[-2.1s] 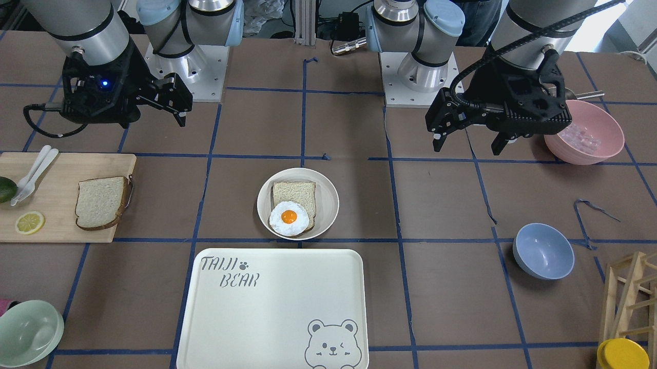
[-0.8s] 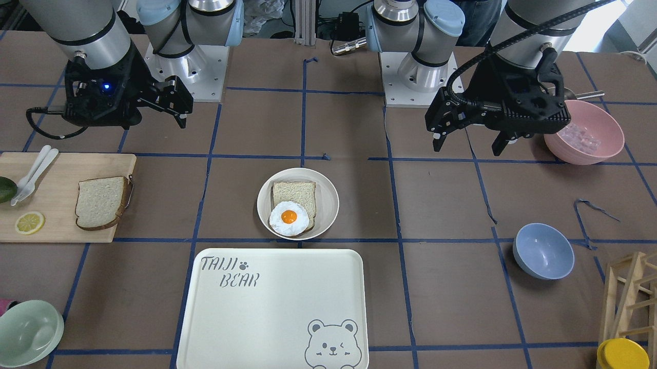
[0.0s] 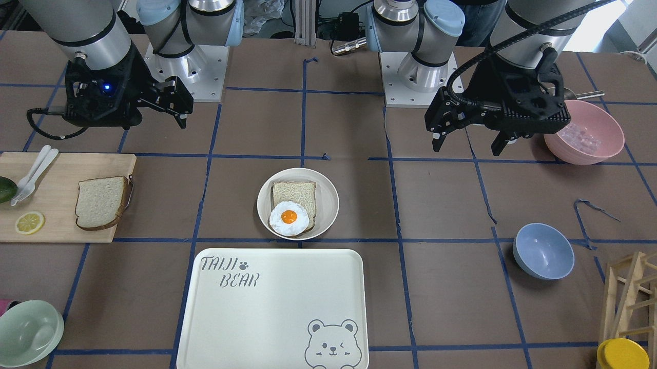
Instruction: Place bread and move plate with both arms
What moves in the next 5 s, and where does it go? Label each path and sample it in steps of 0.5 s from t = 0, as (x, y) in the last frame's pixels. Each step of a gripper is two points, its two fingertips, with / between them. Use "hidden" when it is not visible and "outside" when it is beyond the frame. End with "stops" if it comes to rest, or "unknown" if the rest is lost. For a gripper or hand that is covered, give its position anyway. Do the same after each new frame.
bread slice with dark crust: (102, 202) (102, 202) (102, 202) (102, 202) (102, 202) (102, 202) (102, 202) (102, 202) (100, 202) (93, 204) (86, 206)
robot's right gripper: (182, 124)/(132, 126) (179, 125)/(128, 126) (156, 136)/(105, 136) (131, 172)/(85, 171) (132, 192)/(91, 189) (135, 199)/(96, 196) (133, 204)/(99, 201) (130, 206)/(98, 202) (121, 206)/(106, 204) (109, 210)/(102, 209) (102, 211)/(96, 210)

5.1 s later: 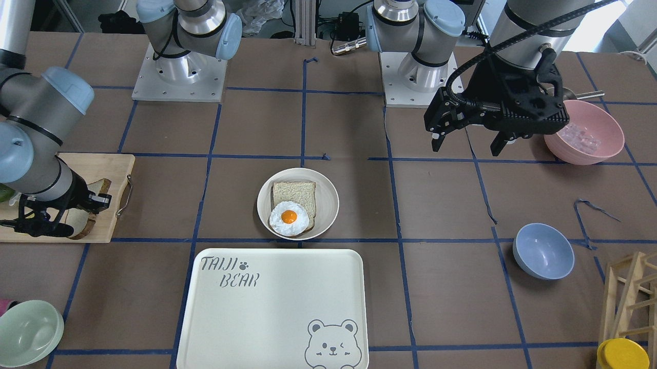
bread slice with dark crust: (84, 206) (106, 206) (128, 205) (162, 205) (240, 203) (270, 203) (288, 204) (291, 202) stops
robot's left gripper: (490, 152)/(435, 148) (489, 151)/(435, 148) (489, 152)/(435, 148) (489, 152)/(436, 148) (489, 152)/(435, 148) (489, 151)/(435, 148) (489, 152)/(435, 148) (489, 151)/(435, 148) (489, 152)/(435, 148) (487, 151)/(433, 148) (455, 164)/(405, 162)
robot's right gripper: (99, 209)/(93, 209) (80, 202)/(76, 202) (90, 200)/(86, 199) (175, 202)/(172, 201) (256, 193)/(253, 192) (291, 196)/(288, 196) (299, 198)/(296, 197) (303, 197)/(300, 195) (313, 201)/(285, 191) (271, 206)/(228, 195) (204, 182)/(154, 177)

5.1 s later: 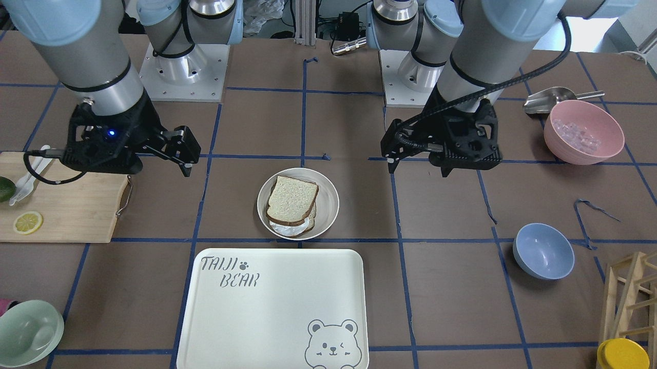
bread slice with dark crust: (293, 200) (293, 200) (292, 200) (292, 201) (291, 201) (291, 201) (284, 206) (278, 213) (273, 229) (268, 266) (263, 302)
round white plate: (298, 204) (298, 204) (298, 204) (298, 204) (297, 204) (296, 205) (291, 208) (287, 214) (283, 230) (279, 266) (275, 301)
pale bread slice: (294, 204) (294, 204) (294, 204) (294, 204) (293, 205) (292, 206) (287, 211) (283, 218) (279, 235) (275, 271) (270, 306)
fried egg: (289, 218) (289, 218) (289, 218) (289, 218) (289, 219) (288, 219) (284, 225) (279, 233) (275, 252) (271, 289) (267, 327)
robot's left gripper: (436, 175)/(388, 171) (375, 192)/(334, 189) (361, 192)/(324, 189) (357, 202)/(323, 201) (352, 205)/(322, 205) (336, 204)/(328, 204) (329, 202)/(327, 202) (327, 204)/(325, 204) (327, 223)/(325, 223) (328, 274)/(326, 274) (319, 305)/(317, 305)
robot's right gripper: (187, 171)/(136, 168) (172, 143)/(118, 142) (174, 142)/(122, 141) stops

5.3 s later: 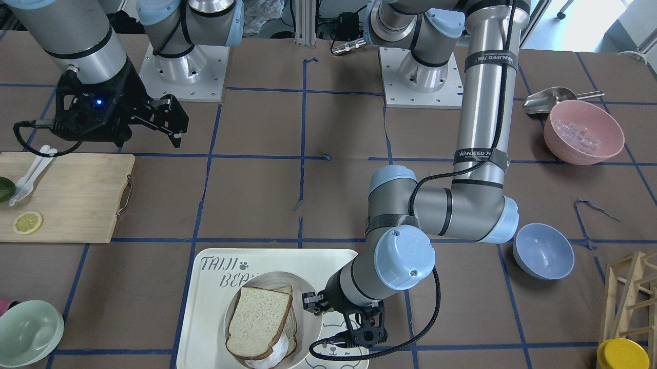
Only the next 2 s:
robot's left gripper: (318, 310)/(316, 310) (318, 309)/(315, 310) (345, 309)/(318, 312) (399, 264)/(353, 264) (448, 183)/(396, 178)

